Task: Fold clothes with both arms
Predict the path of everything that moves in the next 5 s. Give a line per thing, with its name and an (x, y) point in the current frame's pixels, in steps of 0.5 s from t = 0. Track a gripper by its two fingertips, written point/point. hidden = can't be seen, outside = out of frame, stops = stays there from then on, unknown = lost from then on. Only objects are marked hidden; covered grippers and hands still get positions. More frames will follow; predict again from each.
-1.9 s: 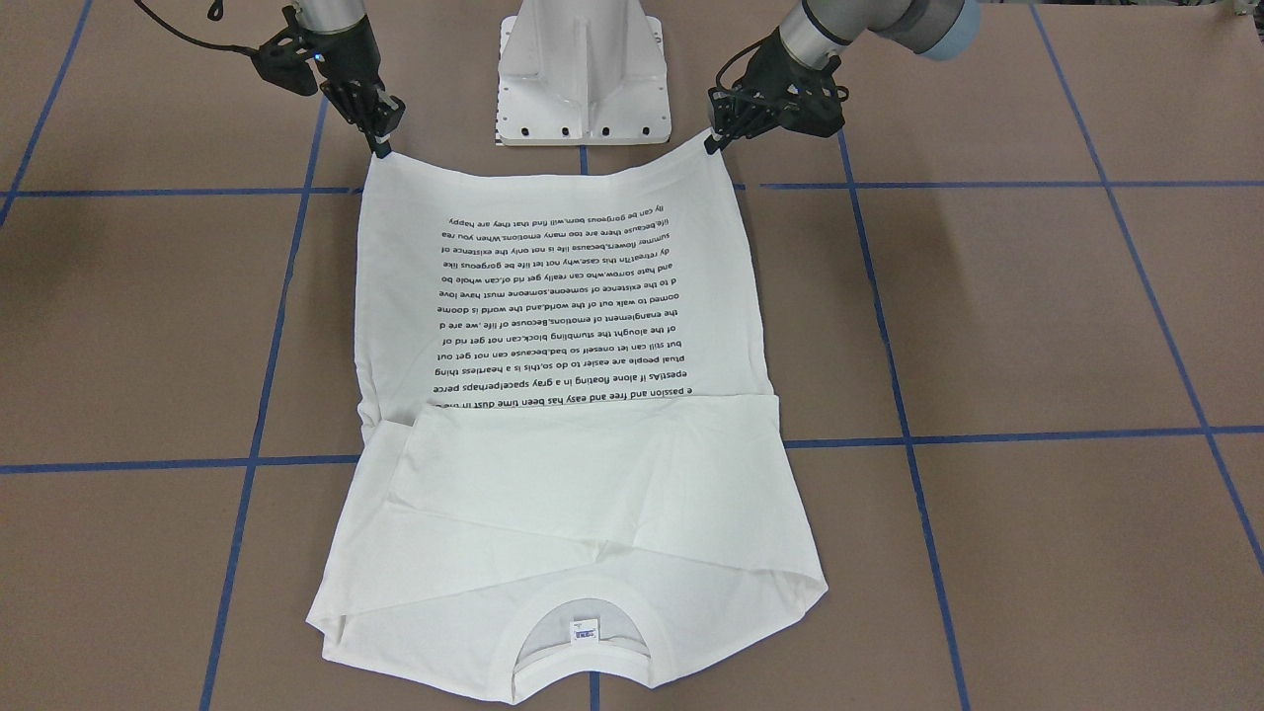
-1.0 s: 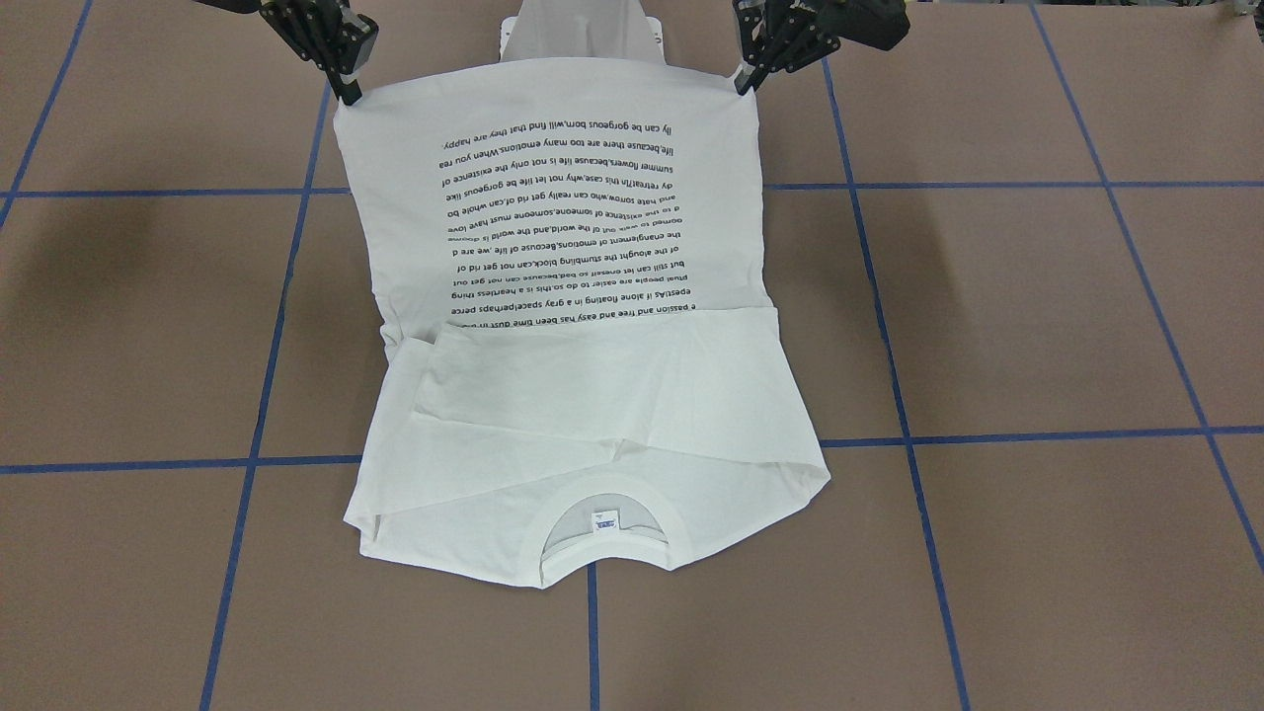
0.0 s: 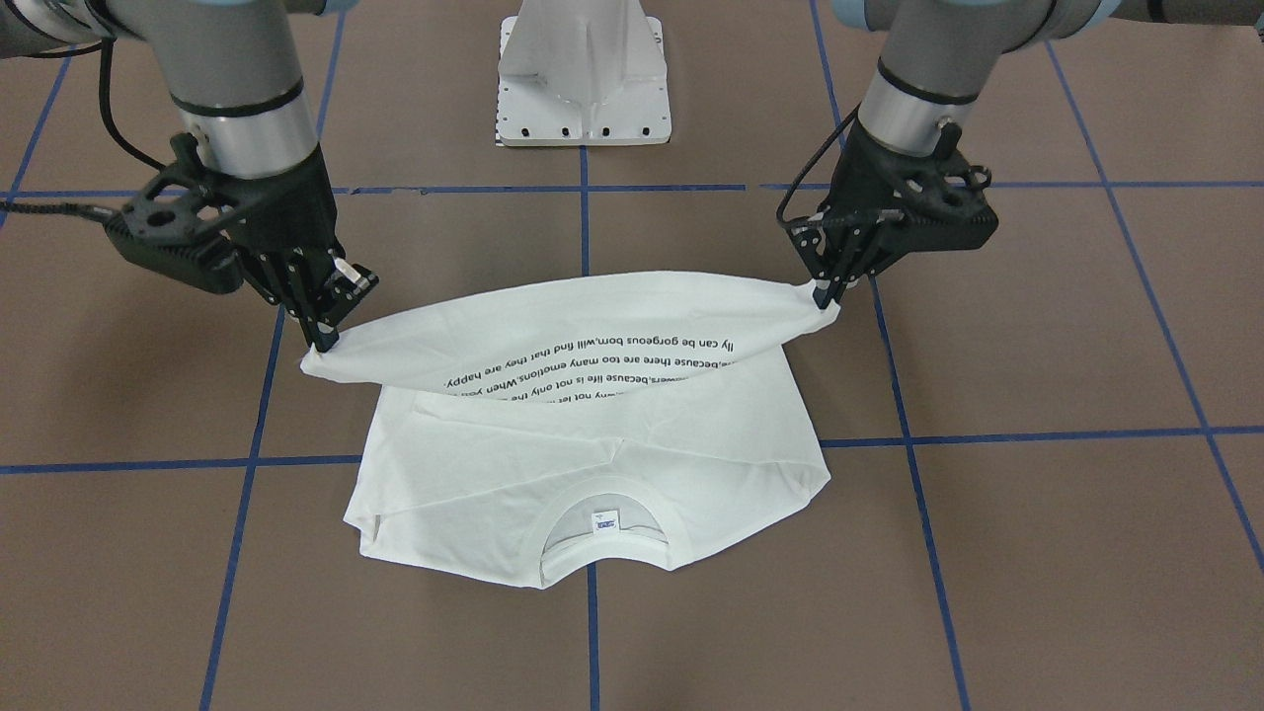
white T-shirt: (589, 415) (592, 424) (594, 433) (594, 433) (594, 433) (594, 433) (594, 433) (594, 433) (594, 433) (633, 429) (685, 440)
robot's left gripper: (825, 305)/(822, 306) (816, 428)/(814, 428) (817, 471)/(815, 471) (836, 452)/(792, 450) (845, 355)/(777, 345) (803, 308)/(743, 301) (796, 312)/(740, 308) (786, 320)/(741, 317) (764, 320)/(757, 320) (795, 318)/(794, 318) (917, 391)/(915, 391)
robot's right gripper: (327, 348)/(325, 347) (361, 472)/(358, 471) (371, 517)/(368, 516) (397, 521)/(349, 508) (414, 511)/(329, 497) (417, 509)/(331, 496) (416, 505)/(331, 493) (415, 501)/(330, 488) (415, 500)/(330, 487) (417, 498)/(331, 486) (433, 485)/(348, 475)

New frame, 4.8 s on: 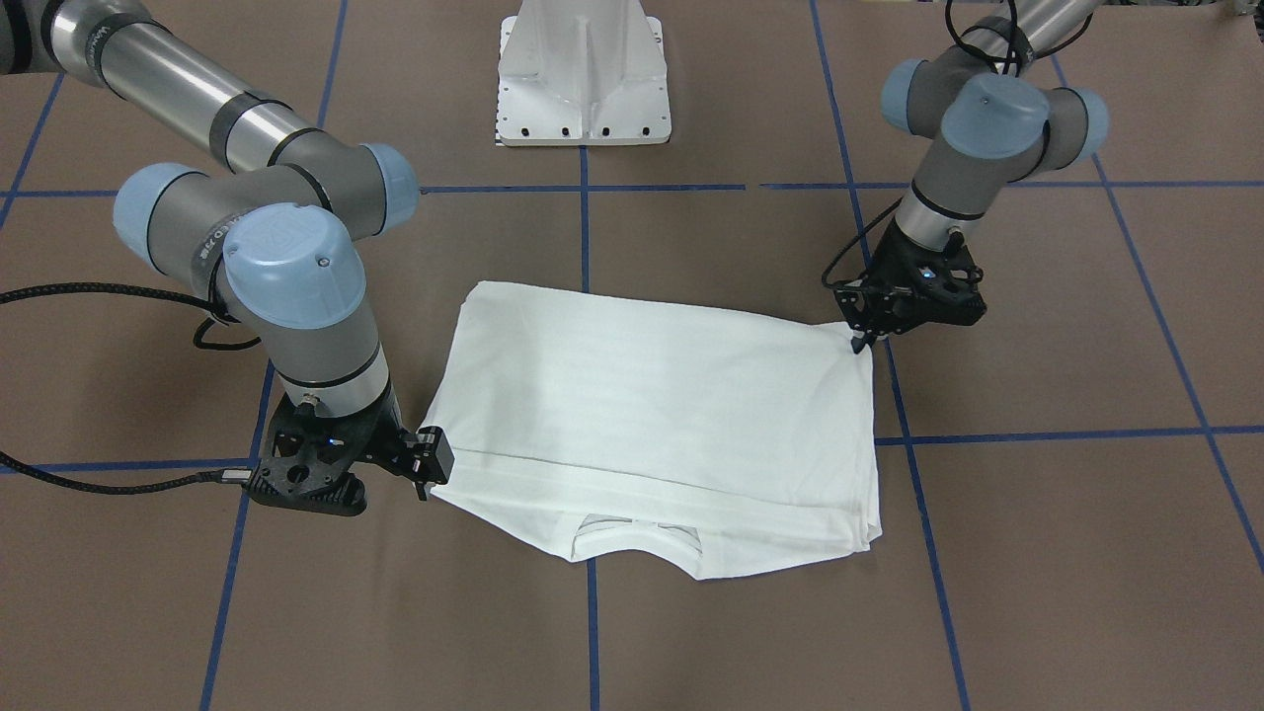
white T-shirt: (662, 427) (719, 459) (775, 491) (802, 506) stops
robot's left gripper: (859, 351)/(857, 351) (982, 476)/(980, 475) (1032, 569)/(1022, 568) (1047, 544)/(976, 532) (1054, 523)/(968, 507) (1058, 515)/(972, 499) stops
robot's right gripper: (423, 493)/(338, 481) (444, 477)/(359, 468) (467, 464)/(382, 457) (557, 474)/(476, 470) (643, 492)/(566, 494) (666, 505)/(599, 510) (660, 512)/(612, 517) (652, 514)/(615, 519) (650, 514)/(615, 520) (644, 515)/(612, 521) (632, 518)/(630, 519)

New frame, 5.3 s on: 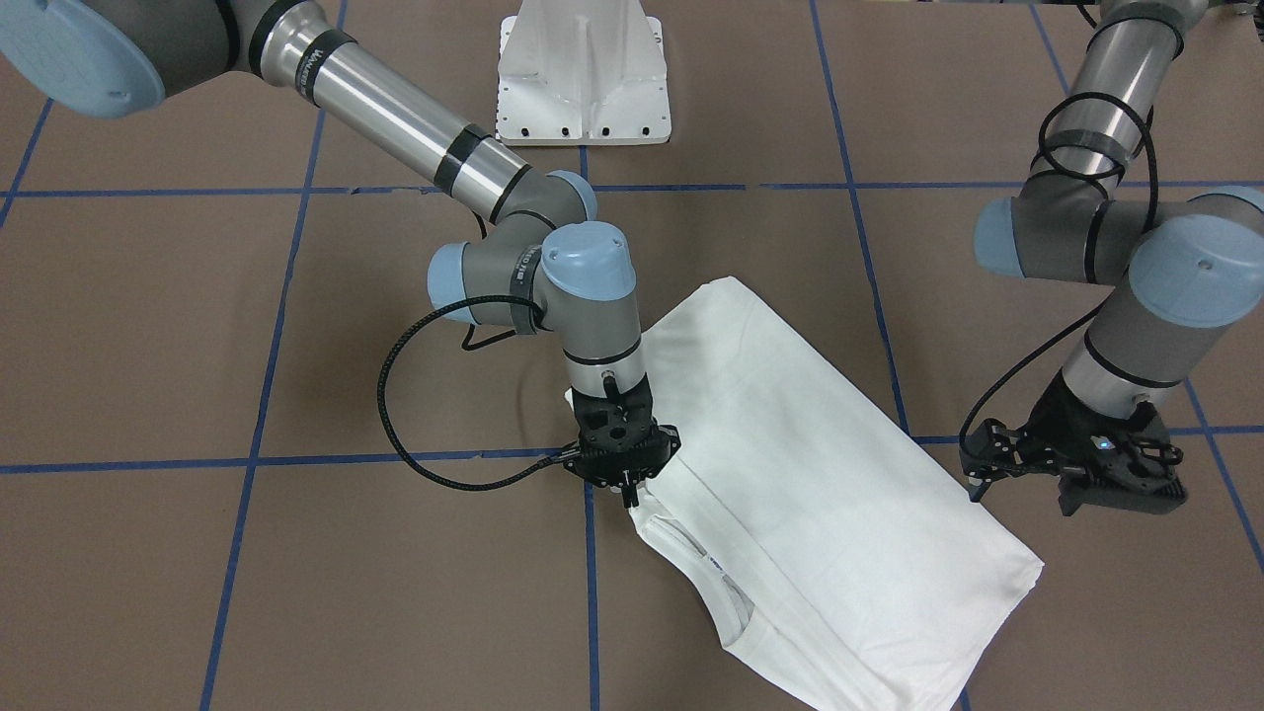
white T-shirt: (802, 506) (727, 471) (651, 437) (615, 419) stops
robot's left gripper: (1059, 508)/(974, 495) (1058, 508)/(973, 494) (1055, 507)/(970, 493) (1052, 506)/(968, 492) (1043, 501)/(959, 486) (1032, 495)/(950, 478) stops
robot's right gripper: (631, 503)/(629, 504) (568, 425)/(566, 426) (492, 336)/(490, 337) (488, 300)/(486, 300) (509, 296)/(473, 299) (565, 340)/(493, 338) (574, 352)/(505, 352) (557, 347)/(489, 346) (552, 343)/(486, 342) (548, 342)/(482, 341) (533, 336)/(467, 336)

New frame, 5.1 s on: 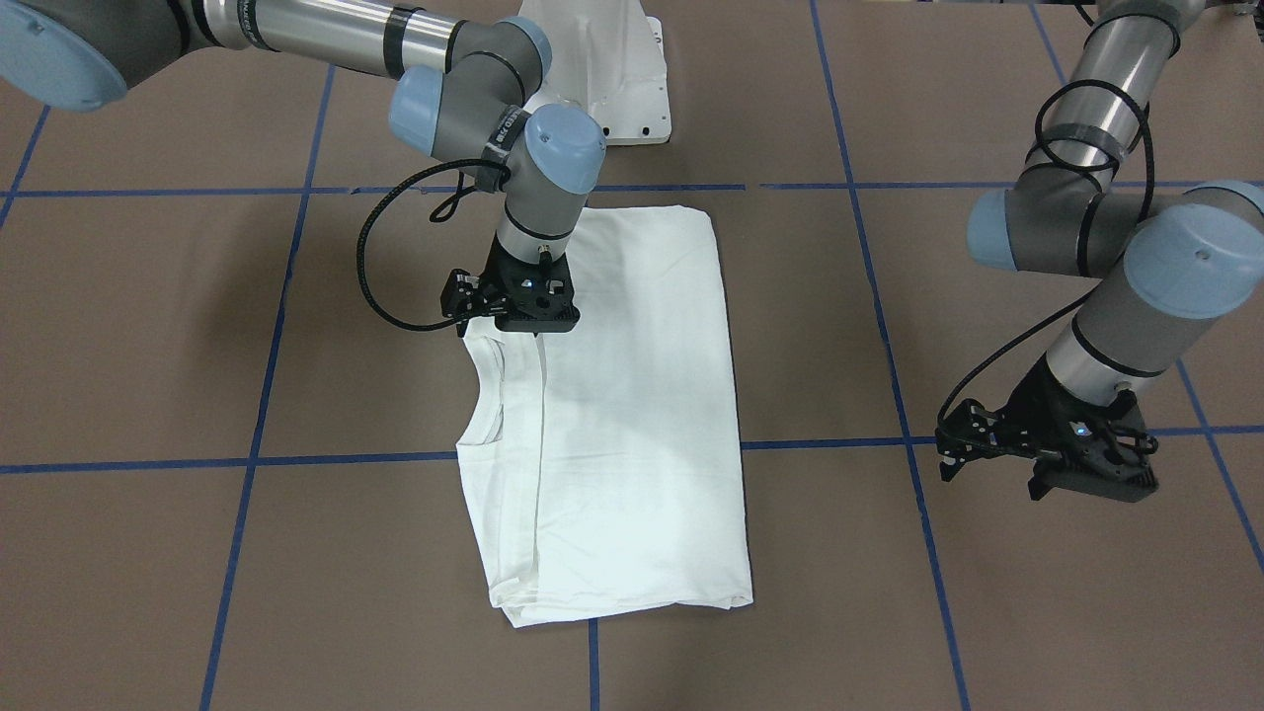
robot's right gripper: (527, 334)/(462, 334) (472, 323)/(404, 324) (455, 319)/(385, 324) (542, 340)/(473, 347) (574, 330)/(511, 337) (564, 326)/(514, 331) (553, 327)/(520, 330) (538, 321)/(517, 323) (530, 320)/(507, 322) (523, 323)/(502, 324) (511, 323)/(510, 324)

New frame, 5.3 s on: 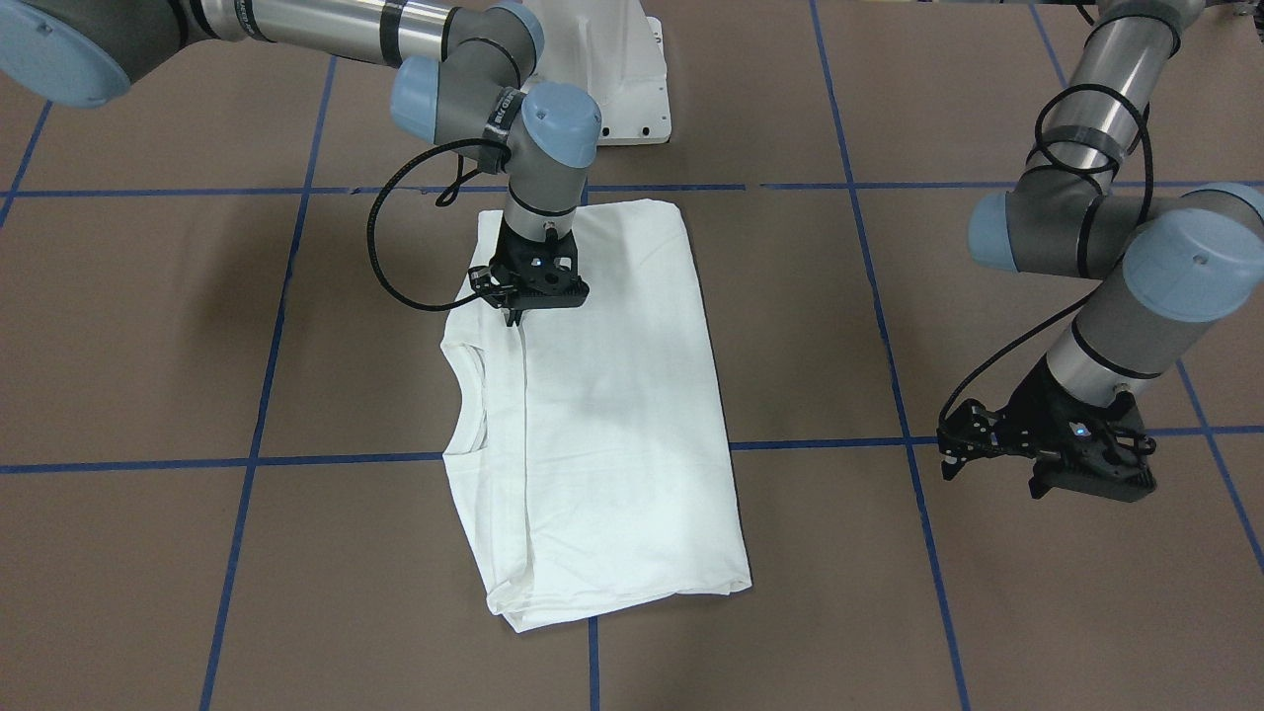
robot's left gripper: (1028, 491)/(947, 473) (1027, 490)/(946, 473) (1026, 490)/(945, 472) (1019, 485)/(938, 467) (1001, 462)/(922, 441) (898, 371)/(829, 350) (783, 261)/(727, 243) (706, 214)/(658, 205) (686, 211)/(639, 208) (672, 217)/(632, 214) (661, 217)/(633, 215)
robot's right gripper: (504, 322)/(504, 322) (446, 318)/(445, 318) (441, 321)/(424, 321) (492, 309)/(422, 315) (500, 278)/(422, 293) (488, 261)/(410, 284) (457, 240)/(389, 256) (433, 234)/(376, 242) (445, 230)/(389, 237) stops

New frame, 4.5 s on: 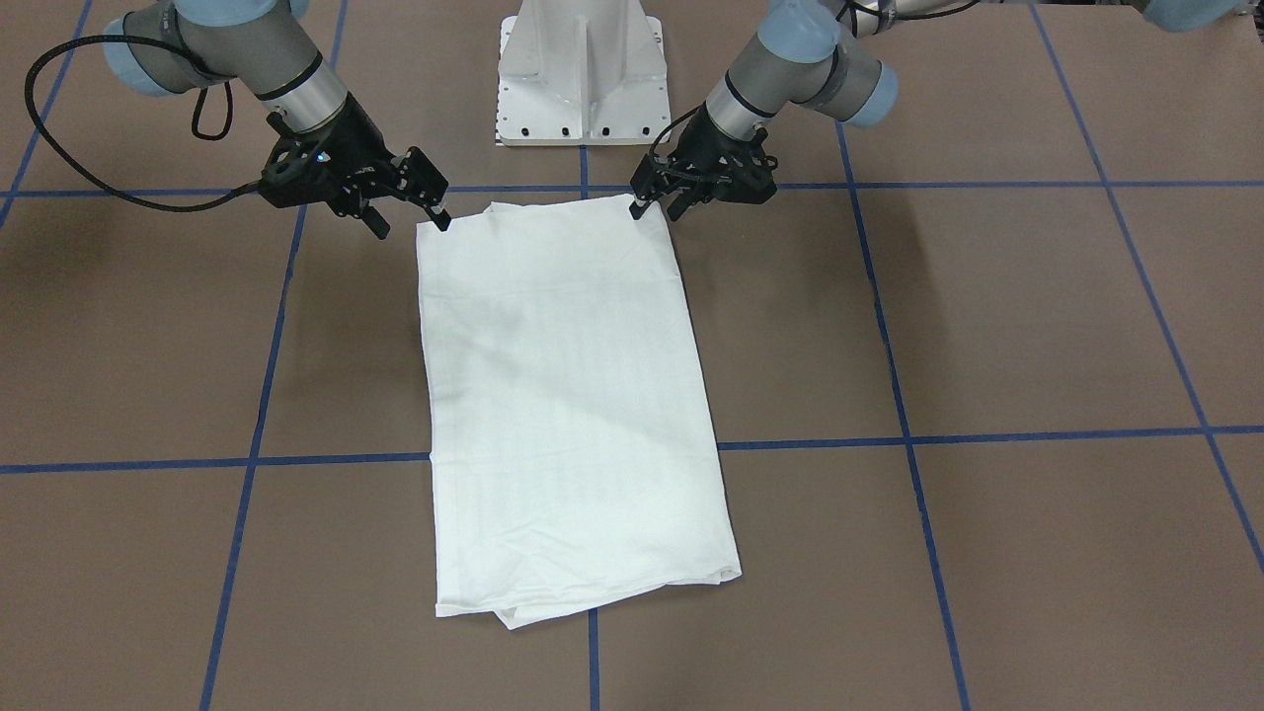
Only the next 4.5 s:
robot's left gripper: (671, 217)/(632, 215) (660, 217)/(633, 215) (661, 217)/(633, 215) (658, 214)/(633, 213) (644, 214)/(640, 214) (638, 210)/(637, 210) (635, 206)/(634, 206) (630, 198)/(629, 198) stops
robot's right gripper: (446, 230)/(389, 237) (444, 230)/(388, 237) (444, 230)/(387, 237) (444, 230)/(387, 237) (447, 229)/(392, 233) (454, 229)/(406, 222) (456, 230)/(411, 220) (457, 230)/(414, 215) (467, 218)/(429, 199) (491, 215)/(461, 188)

